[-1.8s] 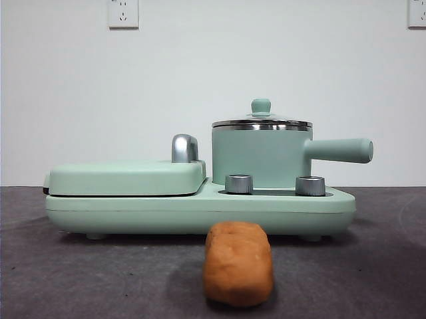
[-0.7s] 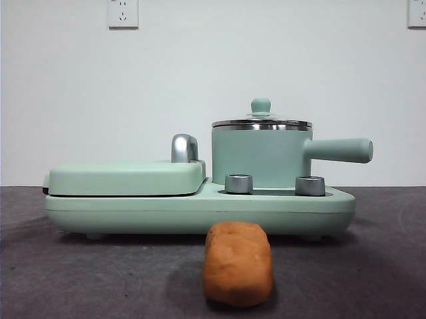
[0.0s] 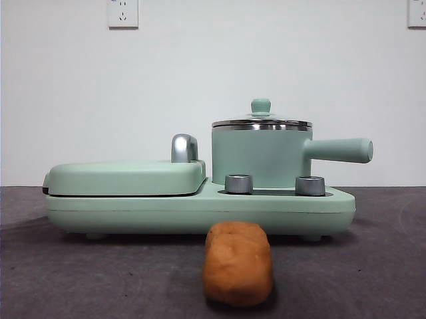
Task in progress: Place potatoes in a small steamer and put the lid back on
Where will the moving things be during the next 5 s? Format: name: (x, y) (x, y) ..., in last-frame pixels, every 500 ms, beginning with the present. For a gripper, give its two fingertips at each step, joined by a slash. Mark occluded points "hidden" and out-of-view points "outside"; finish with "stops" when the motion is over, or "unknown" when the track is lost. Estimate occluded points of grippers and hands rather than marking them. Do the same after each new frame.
glass lid with green knob: (262, 117) (262, 117) (262, 117) (262, 117) (262, 117) (262, 117) (262, 117) (262, 117) (262, 117) (260, 100) (244, 62)
left gripper: outside outside outside outside outside outside (235, 87)/(272, 75) (248, 114)/(280, 110) (253, 113)/(276, 111) (252, 94)/(272, 92) (236, 52)/(256, 48)
right gripper: outside outside outside outside (327, 0)/(369, 4) (323, 0)/(364, 6) (323, 0)/(365, 9) (323, 0)/(365, 9) (323, 0)/(365, 9) (321, 0)/(366, 16) (308, 7)/(360, 45)

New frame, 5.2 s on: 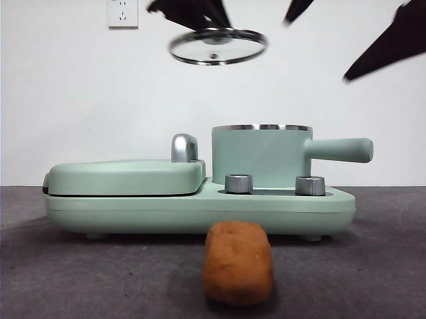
orange-brown potato: (238, 264) (238, 264) (238, 259) (244, 151) (264, 87) (263, 124) hidden hidden hidden hidden hidden
glass lid with green knob: (218, 45) (158, 17) (123, 25) (123, 26) (128, 43) (128, 44) (132, 43) (171, 38) (241, 74) (262, 113) (263, 116)
left gripper: (210, 33)/(230, 31) outside (120, 11)/(138, 9) (120, 12)/(138, 10) (124, 29)/(143, 28) (124, 30)/(143, 29) (128, 30)/(146, 28) (165, 23)/(184, 21) (235, 62)/(255, 60) (255, 105)/(274, 103) (256, 109)/(276, 107)
right gripper: (285, 24)/(344, 80) (221, 180)/(300, 201) (183, 261)/(271, 261) (220, 159)/(265, 154) (248, 90)/(279, 87) (248, 125)/(274, 124) (237, 80)/(271, 91) outside outside outside outside

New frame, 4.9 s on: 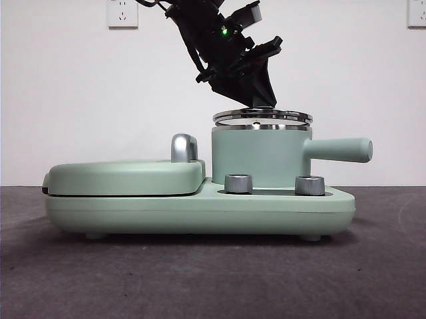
left gripper: (256, 109)/(276, 106) (256, 112)/(276, 110) (255, 113)/(275, 111) (236, 90)/(277, 73) outside outside outside outside outside outside outside

